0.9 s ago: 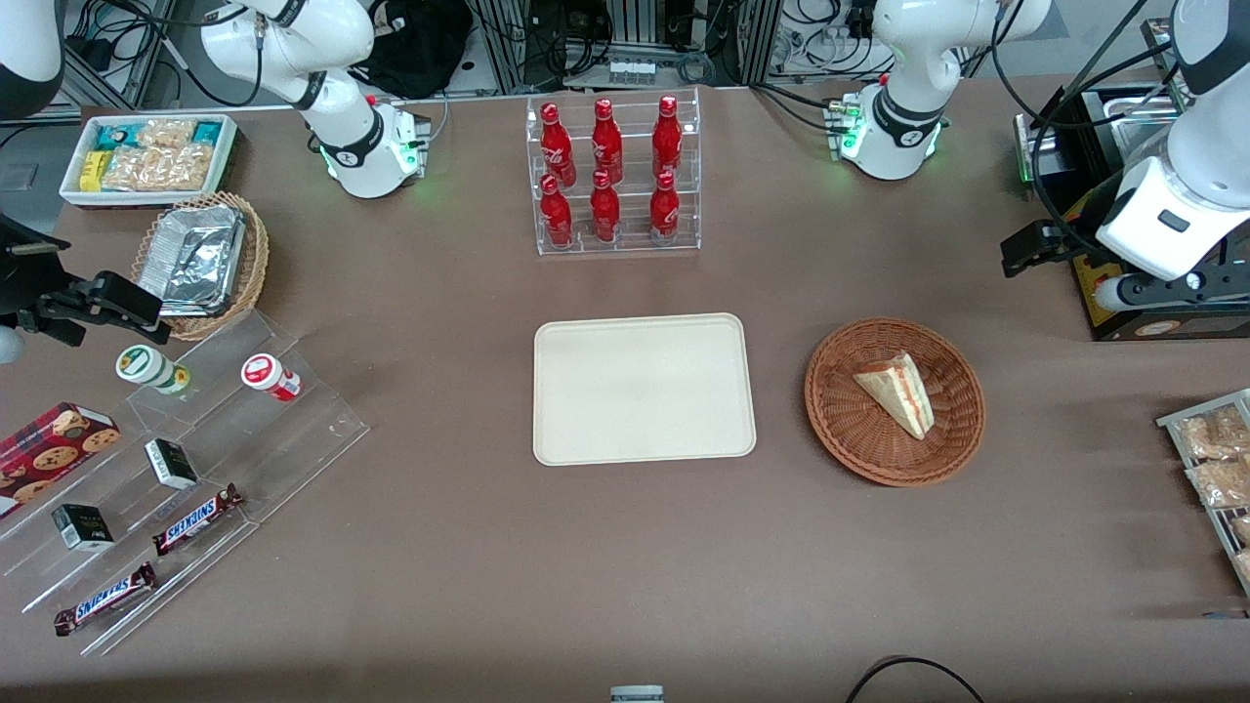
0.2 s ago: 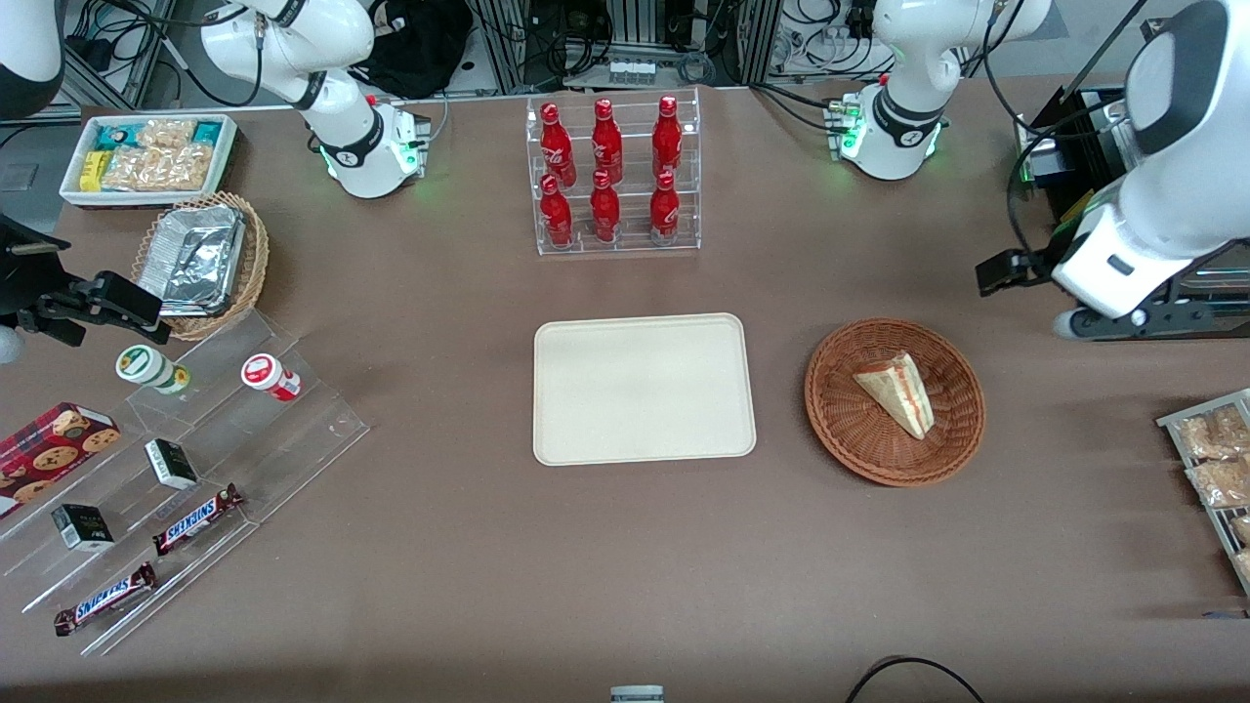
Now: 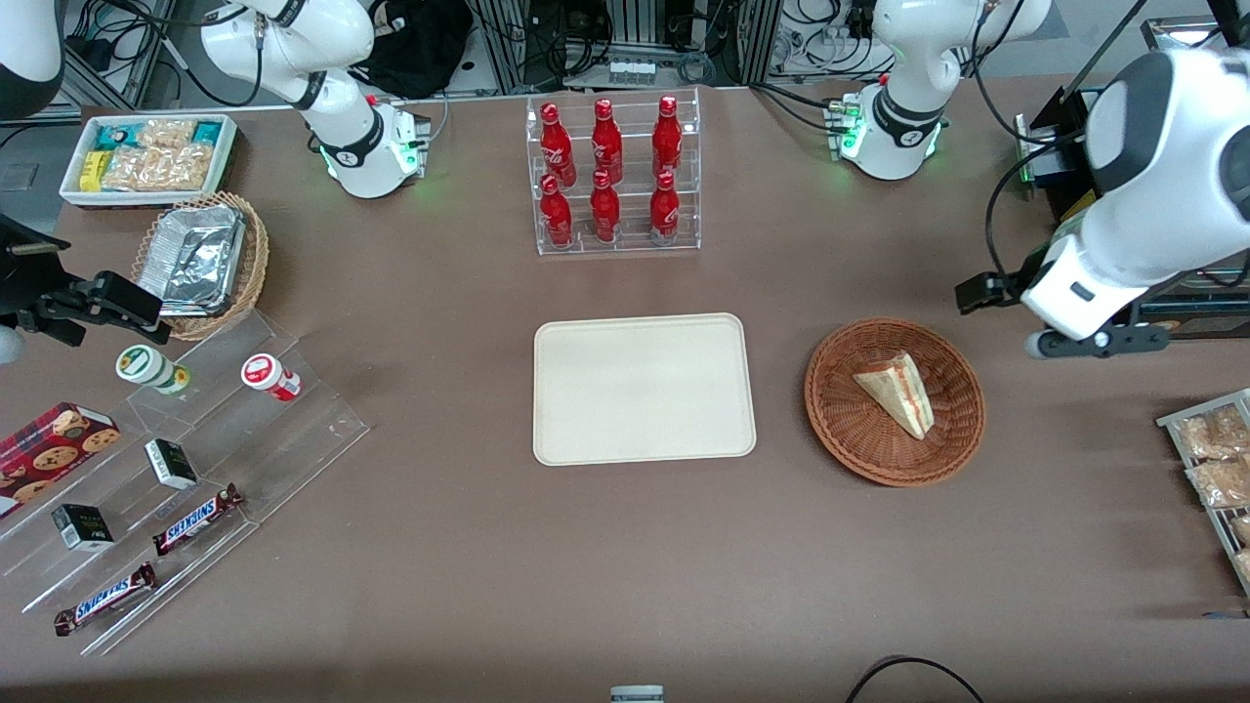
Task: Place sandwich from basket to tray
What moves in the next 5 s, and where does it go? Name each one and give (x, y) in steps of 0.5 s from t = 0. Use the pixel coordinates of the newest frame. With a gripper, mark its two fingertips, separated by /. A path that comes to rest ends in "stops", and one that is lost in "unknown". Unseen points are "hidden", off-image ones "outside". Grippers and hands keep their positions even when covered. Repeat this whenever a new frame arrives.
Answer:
triangular sandwich: (898, 392) (898, 392) (898, 392) (898, 392) (898, 392) (900, 396) (886, 382) (821, 381) (731, 384) (668, 388) (652, 390)
gripper: (969, 305)/(1040, 299) (934, 336)/(997, 331) (909, 357)/(965, 342) (898, 372)/(940, 344) (891, 382)/(924, 350) (901, 378)/(912, 367) (910, 358)/(916, 353) (824, 356)/(831, 353) (726, 360)/(734, 358) (665, 360)/(672, 358) (649, 364)/(656, 362)

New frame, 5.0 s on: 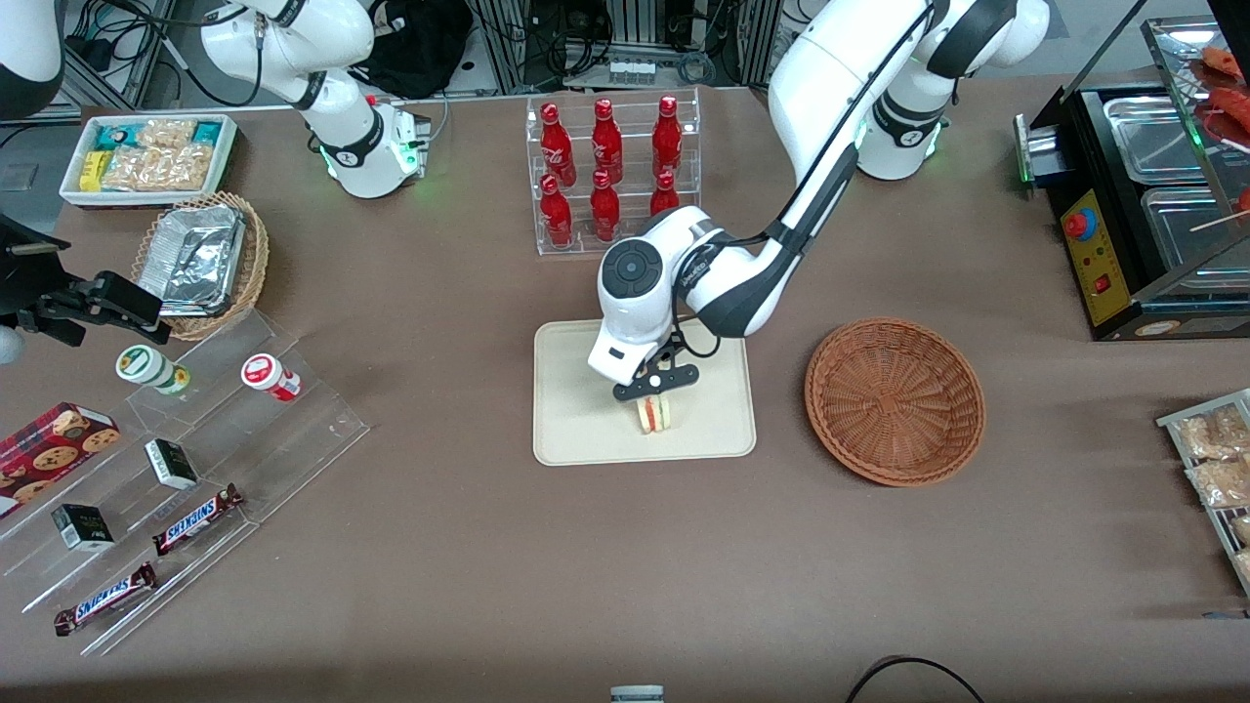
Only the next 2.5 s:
gripper: (649, 364)/(656, 362) (628, 370)/(654, 362) (653, 363)/(707, 344) (758, 387)/(816, 365) (854, 357)/(918, 339) (924, 306)/(994, 291)

